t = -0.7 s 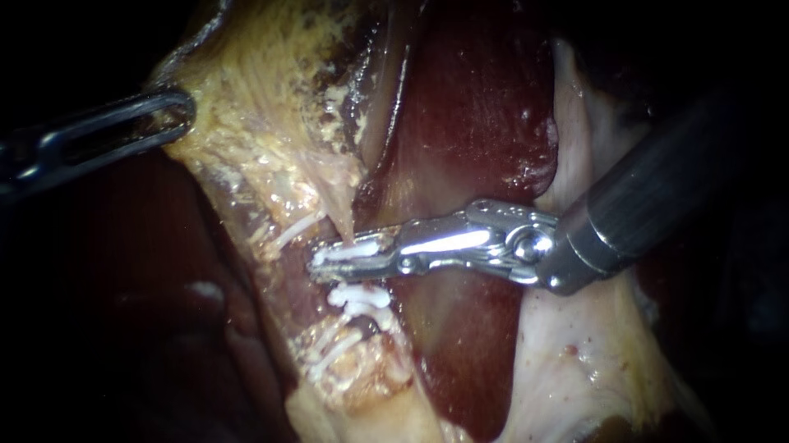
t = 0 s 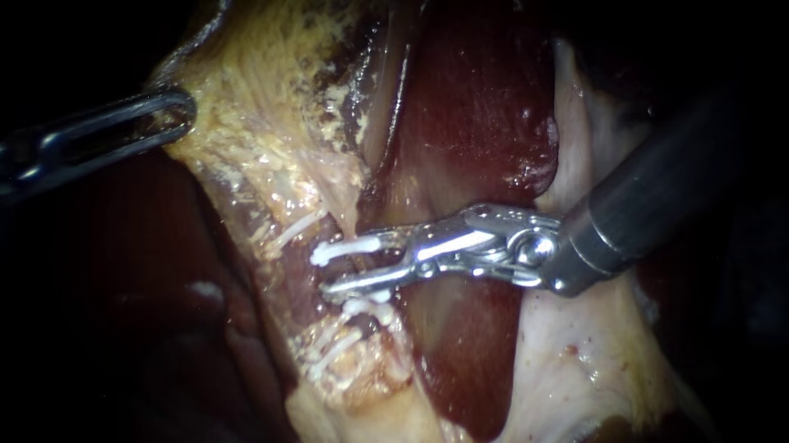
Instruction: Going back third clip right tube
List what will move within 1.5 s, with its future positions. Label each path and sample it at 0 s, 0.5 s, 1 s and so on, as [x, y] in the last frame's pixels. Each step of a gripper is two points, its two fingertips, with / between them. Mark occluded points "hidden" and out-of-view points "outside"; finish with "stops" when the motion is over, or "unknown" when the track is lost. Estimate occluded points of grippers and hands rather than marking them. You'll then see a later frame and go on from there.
gallbladder with tubes: [290, 135] [290, 135] [295, 137] [306, 139]
left gripper: [192, 102]/[190, 117] [192, 103]/[190, 118] [199, 106]/[196, 121] [215, 111]/[212, 126]
right gripper: [324, 240]/[322, 290] [351, 233]/[349, 293] [418, 216]/[423, 288] [457, 206]/[464, 283]

